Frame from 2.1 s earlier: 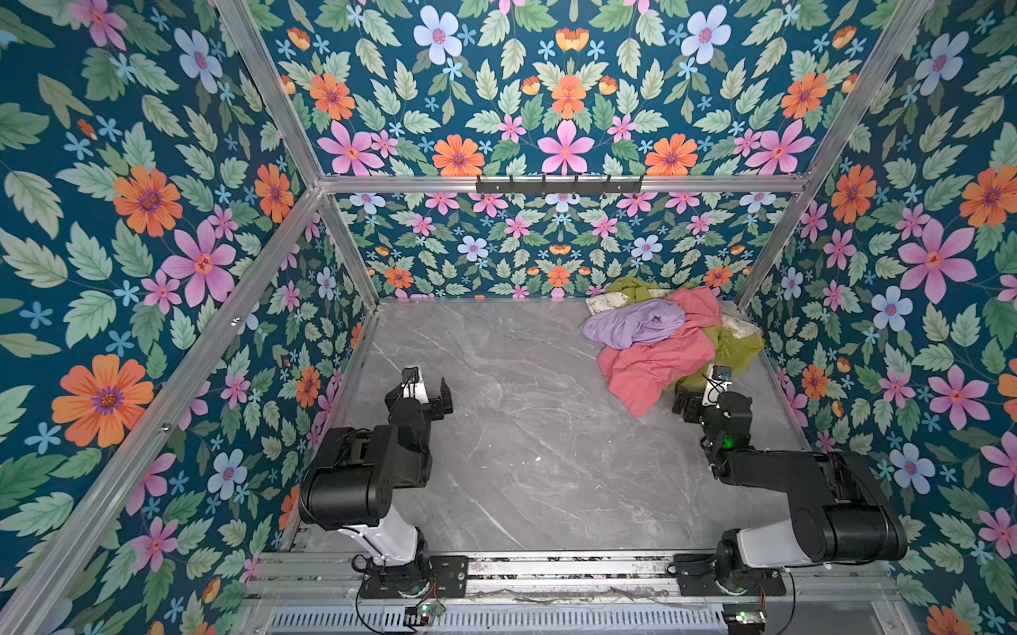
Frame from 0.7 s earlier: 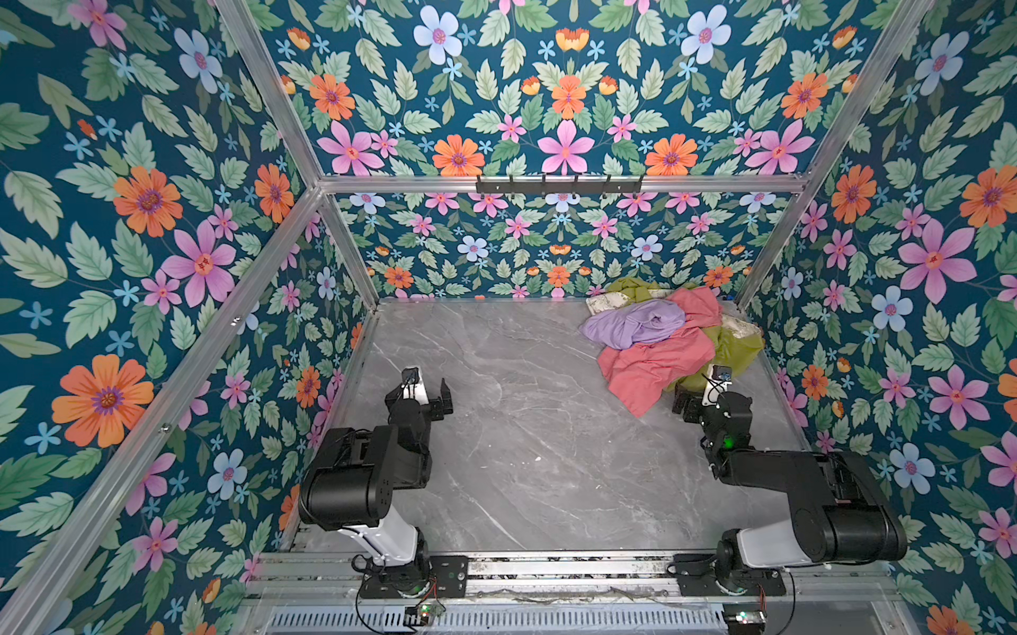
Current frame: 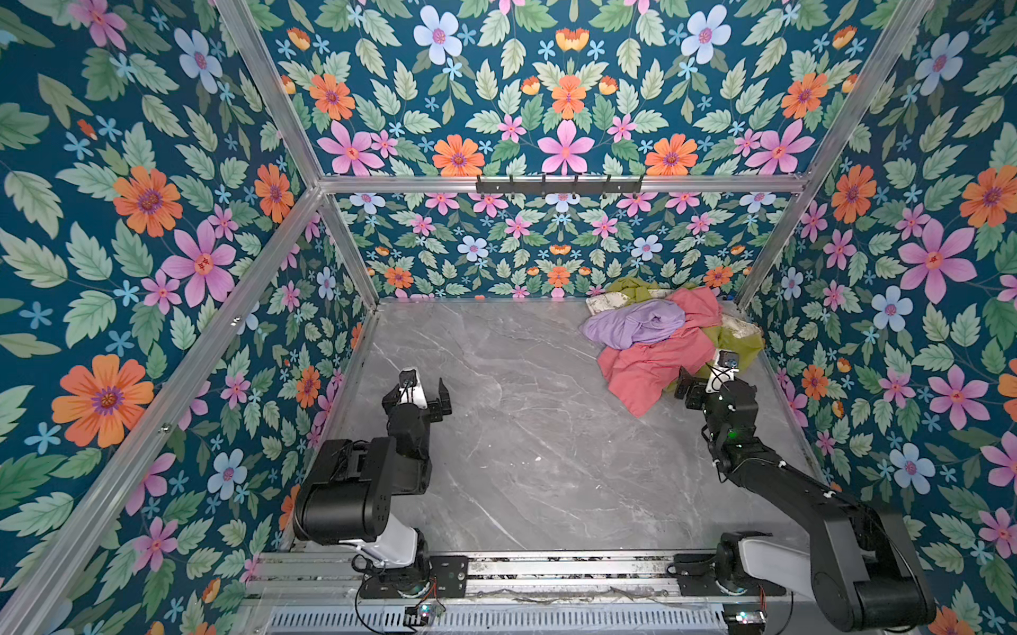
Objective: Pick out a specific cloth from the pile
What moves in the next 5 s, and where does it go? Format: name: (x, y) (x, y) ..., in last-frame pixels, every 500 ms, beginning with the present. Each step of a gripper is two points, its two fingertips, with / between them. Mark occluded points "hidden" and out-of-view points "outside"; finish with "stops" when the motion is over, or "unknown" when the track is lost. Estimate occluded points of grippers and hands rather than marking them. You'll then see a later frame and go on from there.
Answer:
robot's left gripper: (399, 385)/(438, 380) (374, 373)/(414, 359) (378, 366)/(416, 348) (440, 361)/(477, 353) (494, 349)/(528, 349) (511, 347)/(544, 347) (521, 346)/(553, 347) (529, 344)/(560, 344) (534, 343)/(565, 344) (536, 347)/(567, 348) (538, 350)/(568, 350)
robot's right gripper: (682, 369)/(722, 374) (694, 362)/(732, 375) (699, 349)/(734, 366) (709, 335)/(737, 355) (716, 319)/(730, 342) (711, 319)/(723, 338) (708, 320)/(720, 339) (710, 316)/(722, 334) (720, 297)/(734, 310) (716, 292)/(731, 301) (708, 293)/(722, 300)

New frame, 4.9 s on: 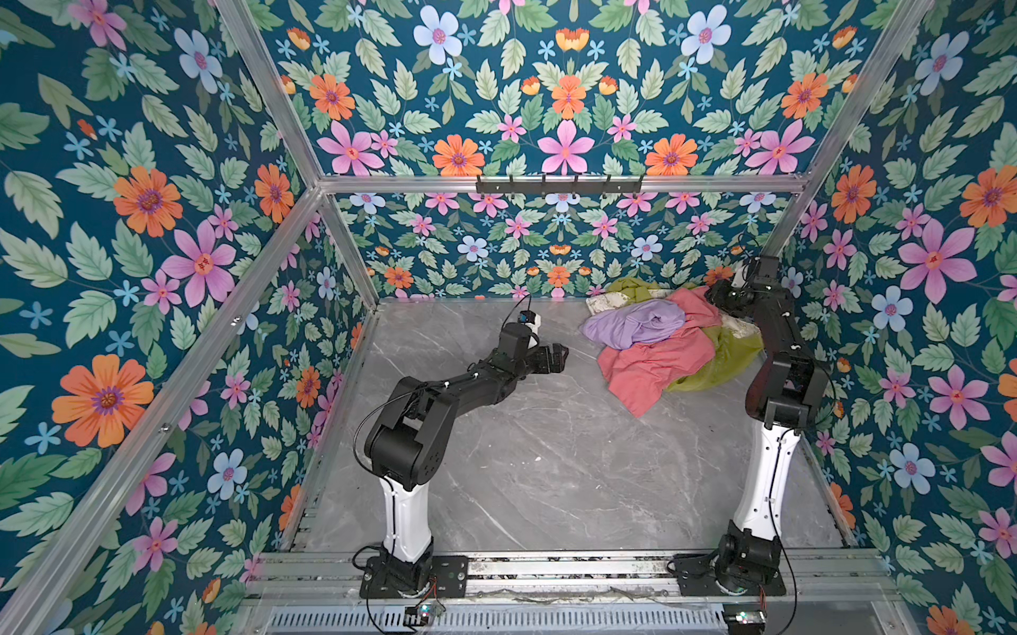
pink cloth: (659, 349) (659, 349) (659, 349) (660, 347) (665, 346) (676, 345) (686, 344) (695, 342) (698, 339) stops
lavender cloth: (634, 324) (634, 324) (634, 324) (634, 324) (635, 324) (639, 327) (644, 329) (644, 337) (630, 355) (621, 362) (623, 362)
robot's left gripper: (537, 350)/(568, 350) (539, 349)/(569, 349) (538, 351)/(568, 351) (535, 350)/(566, 350) (533, 356)/(563, 355) (536, 357)/(567, 357) (548, 358)/(578, 359) (562, 356)/(593, 359) (559, 364)/(590, 367) stops
robot's right gripper: (707, 292)/(721, 300) (708, 294)/(711, 295) (710, 290)/(710, 290) (708, 284)/(709, 285) (718, 276)/(718, 277) (727, 264)/(727, 264) (735, 251)/(735, 251) (737, 244)/(737, 244) (742, 241)/(742, 241) (747, 237)/(747, 237) (754, 228)/(755, 229)

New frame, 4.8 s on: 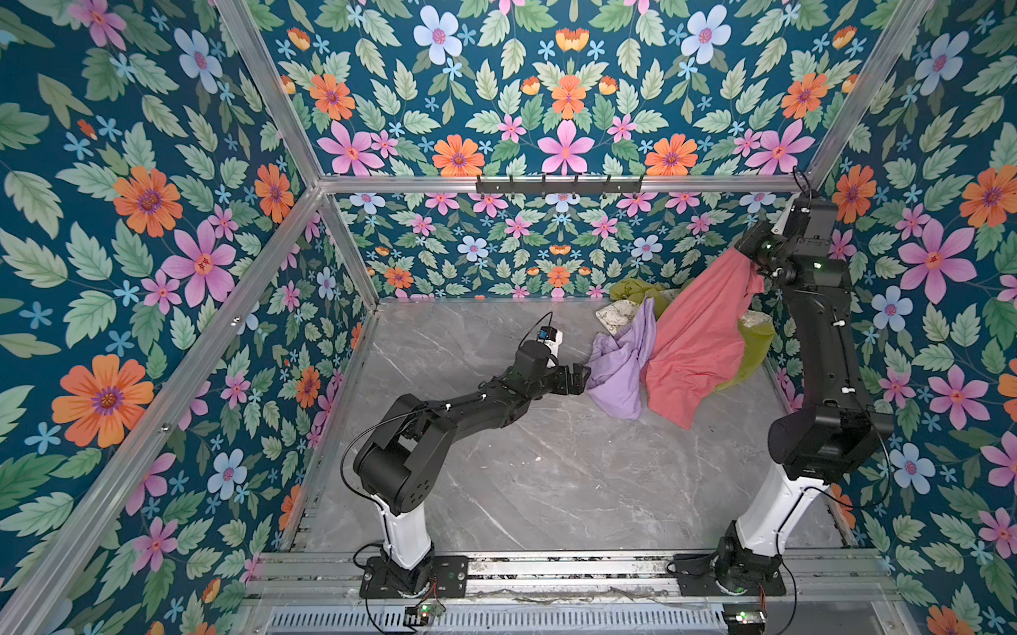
pink cloth: (701, 337) (709, 333) (715, 324) (717, 318) (718, 318) (709, 325) (686, 329) (679, 331) (676, 333) (670, 340) (655, 339)
robot's left gripper: (559, 367)/(590, 370) (560, 368)/(591, 372) (562, 366)/(593, 371) (582, 368)/(612, 380) (598, 368)/(627, 387) (601, 367)/(628, 389) (605, 372)/(631, 395) (619, 377)/(621, 380) (614, 377)/(614, 377) (600, 370)/(601, 370) (576, 359)/(576, 359)
robot's right gripper: (750, 234)/(750, 234) (762, 222)/(762, 222) (769, 212)/(770, 212) (774, 200)/(774, 200) (783, 190)/(783, 190) (758, 197)/(758, 197) (738, 200)/(738, 200) (735, 204)/(735, 204) (737, 207)/(738, 207) (731, 223)/(731, 223) (713, 225)/(713, 225)

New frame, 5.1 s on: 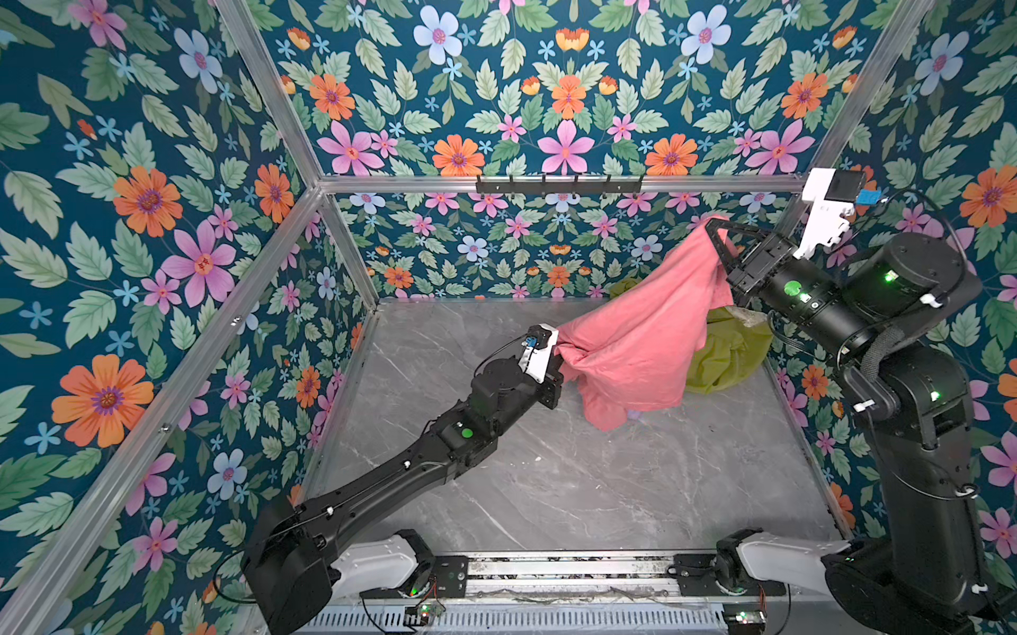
pink cloth: (650, 338) (623, 344) (581, 364) (548, 402) (558, 446) (559, 462) (555, 459) stops
robot's left gripper: (564, 355)/(565, 355) (518, 350)/(519, 351) (473, 350)/(474, 350) (456, 368)/(457, 368) (459, 403)/(459, 403) (469, 413)/(469, 414) (479, 414)/(480, 414) (484, 417)/(484, 417) (451, 407)/(470, 411) (443, 408)/(466, 410) (446, 395)/(472, 396)
robot's right gripper: (712, 223)/(713, 223) (690, 239)/(690, 239) (643, 282)/(643, 282) (621, 360)/(622, 360) (639, 422)/(639, 422) (649, 452)/(649, 452) (651, 448)/(652, 448) (654, 448)/(654, 449) (651, 449)/(651, 449) (653, 454)/(653, 455) (651, 442)/(662, 449)

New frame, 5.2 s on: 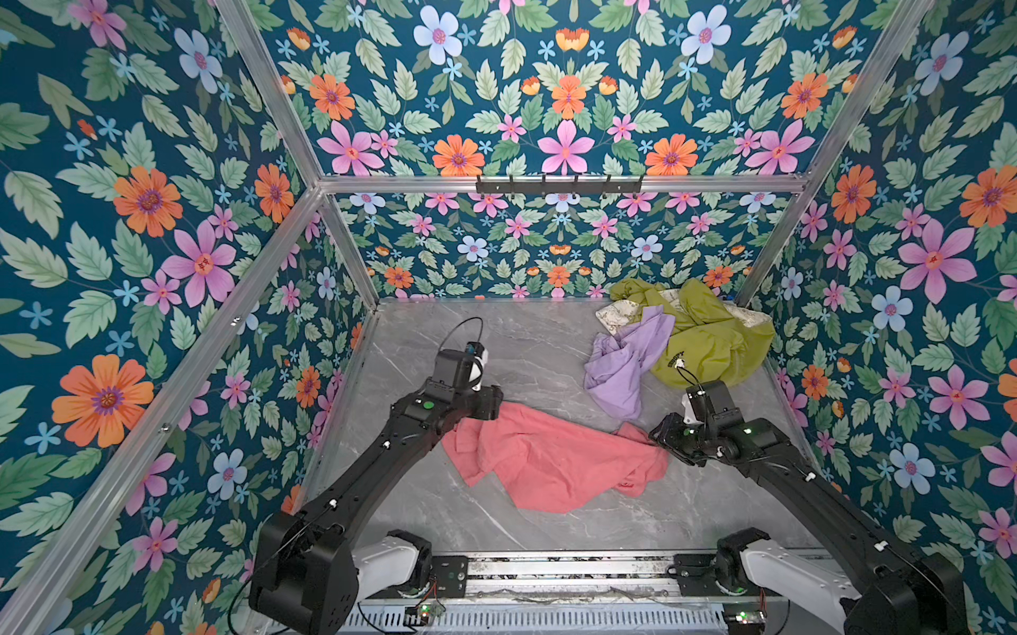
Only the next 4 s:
pink cloth: (550, 456) (556, 460) (558, 472) (558, 487) (557, 493) (553, 492) stops
robot's left gripper: (477, 393)/(503, 397) (513, 410)/(534, 414) (503, 446)/(524, 447) (498, 470)/(519, 469) (489, 474)/(513, 472) (484, 430)/(512, 430) (429, 395)/(463, 391) (410, 395)/(438, 393) (401, 386)/(440, 381)
robot's right gripper: (649, 436)/(663, 445) (621, 430)/(637, 437) (609, 452)/(625, 457) (614, 463)/(629, 467) (614, 457)/(630, 461) (629, 420)/(648, 423) (678, 414)/(706, 417) (692, 400)/(719, 404) (690, 385)/(720, 390)

